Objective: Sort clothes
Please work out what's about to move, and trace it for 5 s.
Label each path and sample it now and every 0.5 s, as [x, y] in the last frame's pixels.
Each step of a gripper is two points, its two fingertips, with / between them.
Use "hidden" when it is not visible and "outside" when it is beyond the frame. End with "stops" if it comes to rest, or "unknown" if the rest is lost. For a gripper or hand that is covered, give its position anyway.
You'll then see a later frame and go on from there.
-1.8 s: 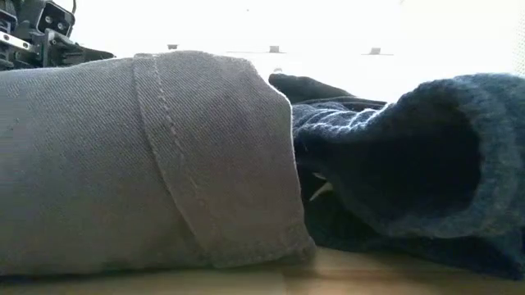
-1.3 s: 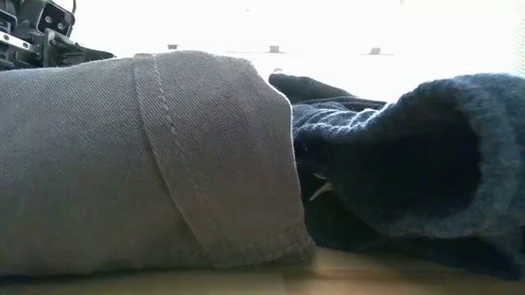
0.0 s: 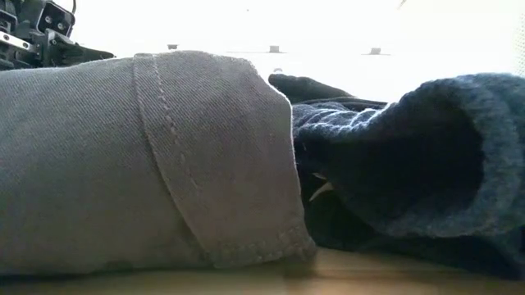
left gripper: [114, 55]/[112, 57] [114, 55]/[112, 57] [114, 46]/[114, 50] [114, 31]/[116, 38] [113, 23]/[116, 30] [111, 6]/[114, 12] [107, 0]/[113, 4] stops
right gripper: outside outside [325, 130]/[348, 132] [327, 142]/[345, 142] [345, 130]/[356, 130] outside outside outside outside outside outside

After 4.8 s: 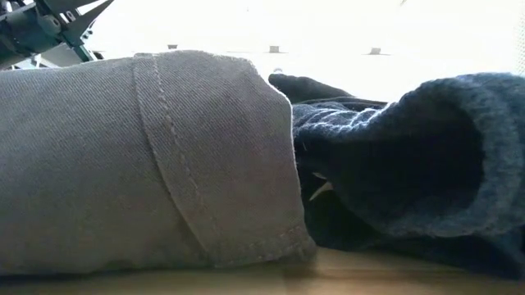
light gray garment with black markings: hidden hidden hidden hidden hidden [264, 33] [281, 32] [324, 45] [265, 34] [207, 31] [159, 37]
right gripper: outside [272, 72]/[293, 77] [267, 132]/[288, 134] [268, 133]/[277, 134] [269, 111]/[277, 112] outside outside outside outside outside outside

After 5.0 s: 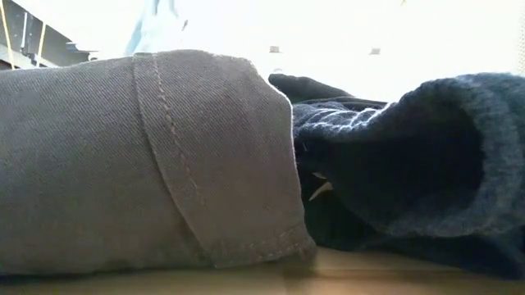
left gripper: outside [156, 102]/[164, 102] [154, 110]/[166, 110] [153, 117]/[167, 117] [151, 120]/[167, 120] [150, 106]/[164, 105] [153, 85]/[163, 82] [158, 80]/[167, 78] [164, 78]/[172, 75] [179, 62]/[185, 60] [203, 39]/[197, 44]
right gripper: outside outside outside outside outside outside [368, 40]/[374, 39] [376, 134]/[392, 134] [376, 160]/[392, 160] [379, 155]/[387, 155] [384, 127]/[392, 127]

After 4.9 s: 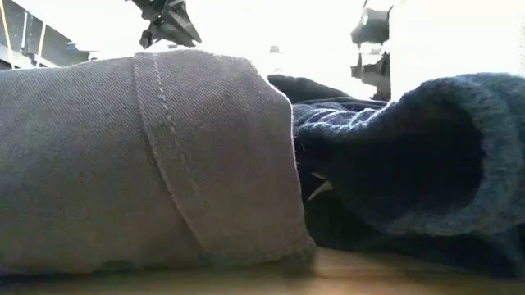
dark gray knit garment: [427, 157] [427, 157] [427, 157] [426, 157] [418, 159] [402, 162] stops
black garment: [377, 187] [377, 187] [377, 187] [377, 187] [372, 187] [363, 188] stops
cream woven basket: [463, 70] [463, 70] [463, 70] [462, 70] [453, 70] [433, 70] [438, 70] [441, 70] [451, 70] stops
left gripper: [201, 42]/[195, 46] [211, 28]/[206, 35] [220, 17]/[216, 25] [221, 11]/[218, 20] [221, 10]/[218, 18] [221, 4]/[219, 14] [221, 2]/[220, 12] [221, 1]/[220, 11] [223, 9]/[219, 19] [224, 24]/[222, 32] [210, 53]/[216, 59]

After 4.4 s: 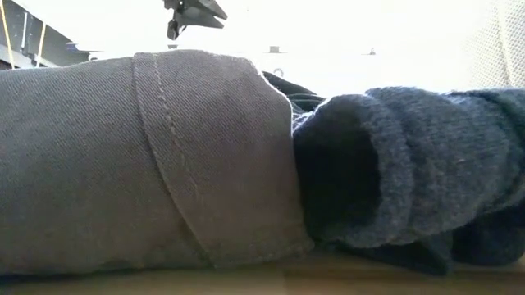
dark gray knit garment: [402, 163] [403, 163] [404, 163] [404, 163] [412, 168] [411, 173] stops
black garment: [363, 188] [363, 188] [364, 188] [364, 188] [373, 190] [376, 194] stops
white garment: hidden hidden hidden hidden hidden hidden [235, 40] [231, 38] [227, 35] [217, 34] [240, 34]
left gripper: [227, 18]/[223, 27] [213, 48]/[217, 54] [199, 77]/[211, 80] [185, 107]/[205, 107] [189, 115]/[197, 115] outside outside outside outside outside outside

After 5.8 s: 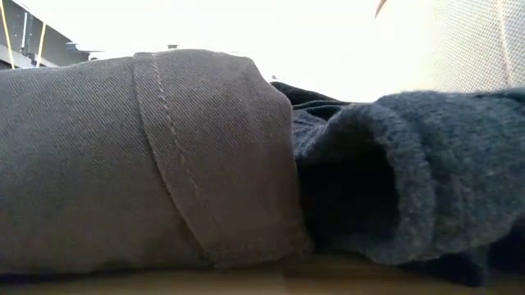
white garment: [304, 43] [304, 45] [312, 39] [255, 32] [197, 20] [135, 41] hidden hidden hidden hidden hidden
left gripper: outside outside [198, 0]/[193, 1] outside outside [172, 21]/[169, 23] [152, 119]/[162, 119] [150, 110]/[167, 108] [161, 78]/[169, 80] [182, 43]/[172, 60] [187, 34]/[180, 47]
right gripper: outside outside outside outside outside outside outside outside outside [349, 143]/[366, 145] [330, 127]/[345, 133]

